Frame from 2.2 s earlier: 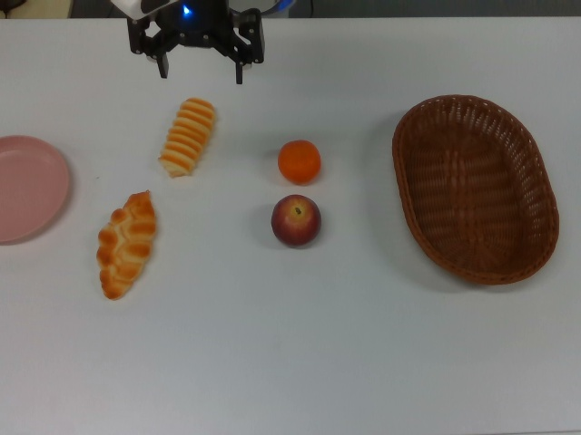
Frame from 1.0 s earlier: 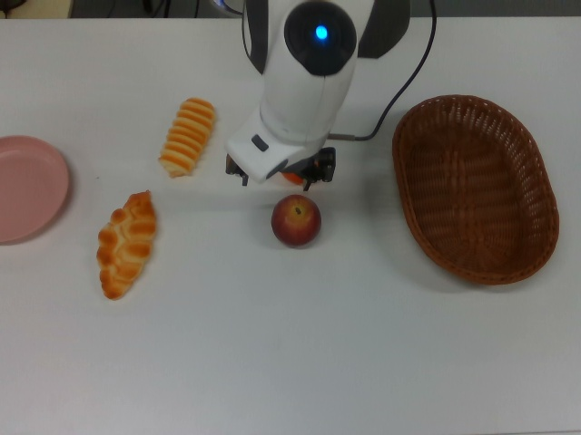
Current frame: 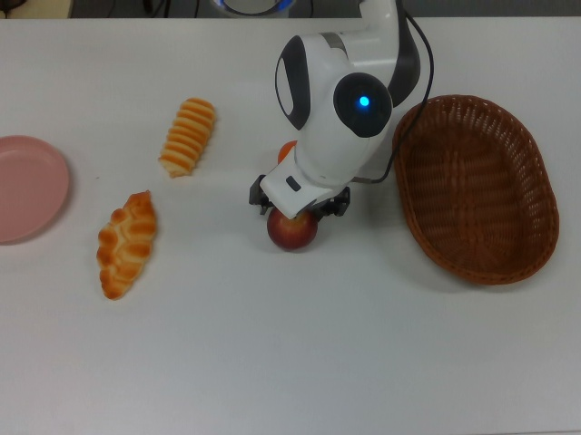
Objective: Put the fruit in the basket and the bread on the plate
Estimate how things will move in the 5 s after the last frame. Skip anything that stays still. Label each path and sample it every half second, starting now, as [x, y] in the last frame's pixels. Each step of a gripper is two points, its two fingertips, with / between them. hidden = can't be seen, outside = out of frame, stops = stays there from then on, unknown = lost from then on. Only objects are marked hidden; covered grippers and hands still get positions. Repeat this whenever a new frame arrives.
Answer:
red apple: [292, 225] [297, 233] [344, 220] [434, 166] [471, 164] [464, 176] stops
braided bread: [127, 245] [127, 245] [127, 245] [127, 245] [127, 245] [127, 245] [127, 245] [127, 245] [119, 245] [83, 237] [25, 204]
gripper: [266, 211]/[316, 217] [267, 226]/[311, 232] [316, 220]/[362, 223] [412, 154]/[457, 150] [437, 143]/[484, 140] [286, 169]/[340, 184] [158, 199]/[211, 217] [94, 207]/[144, 231] [110, 231]/[152, 249] [84, 231]/[100, 240] [7, 194]/[21, 204]

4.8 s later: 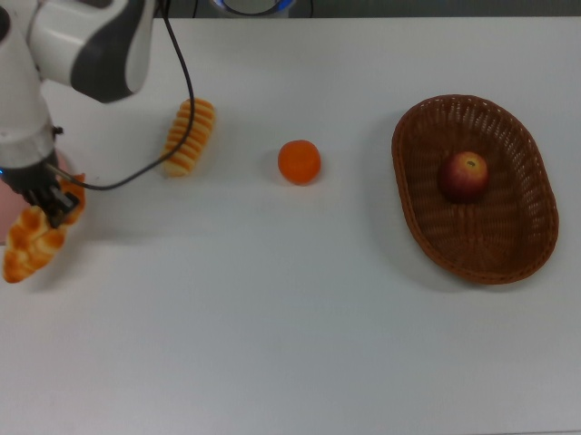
braided bread: [43, 227] [2, 172] [4, 177] [6, 182] stops
orange: [300, 162] [300, 162] [300, 162] [300, 162] [300, 162] [300, 162] [300, 162] [300, 162] [288, 163] [283, 157] [343, 133]
gripper: [45, 214]/[59, 224] outside outside/[17, 188] outside [66, 143]/[123, 155] [200, 156]/[253, 164] [254, 150]/[305, 158] [281, 144]/[331, 150] [267, 155]/[315, 162] [260, 170]/[300, 178] [301, 133]/[349, 142]

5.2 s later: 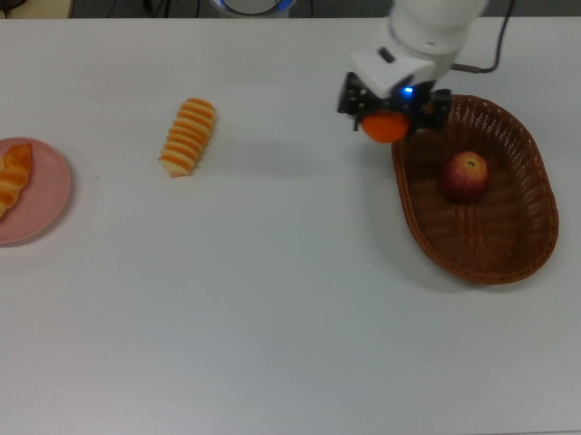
red apple: [464, 177] [464, 177] [478, 179] stops
orange: [386, 119] [426, 144] [431, 176] [428, 165] stops
striped bread roll: [188, 137] [188, 137] [188, 137] [188, 137] [188, 137] [188, 137] [188, 137] [166, 146] [94, 161] [42, 177] [24, 190]
pink plate: [21, 191] [21, 191] [21, 191] [21, 191] [21, 191] [21, 191] [21, 191] [21, 191] [21, 191] [17, 191] [9, 191]
gripper: [356, 128]/[402, 136] [398, 149]/[438, 159] [409, 146]/[458, 157] [311, 124]/[366, 142] [213, 108]/[265, 123] [159, 113]/[207, 130] [165, 120]/[211, 135] [166, 140]/[196, 151] [90, 149]/[105, 159] [48, 183]/[60, 193] [16, 179]/[40, 197]

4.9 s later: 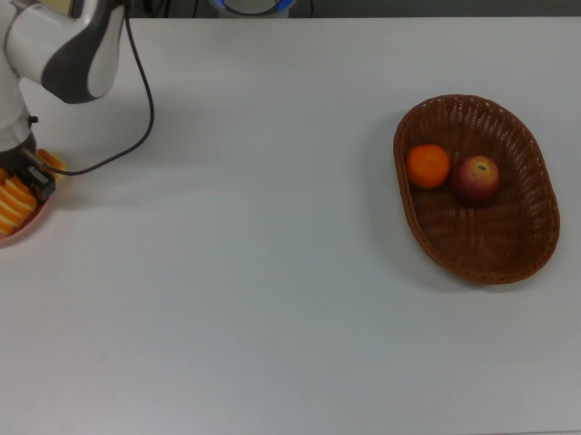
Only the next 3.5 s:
braided bread: [2, 179] hidden [2, 163] stops
striped bread roll: [25, 191] [14, 182] [18, 188] stops
gripper: [23, 182]/[43, 198] outside/[32, 188] [60, 139]/[110, 159] [184, 112]/[243, 119] [176, 70]/[238, 76] [170, 57]/[234, 63] [164, 56]/[227, 64] [161, 56]/[224, 63]

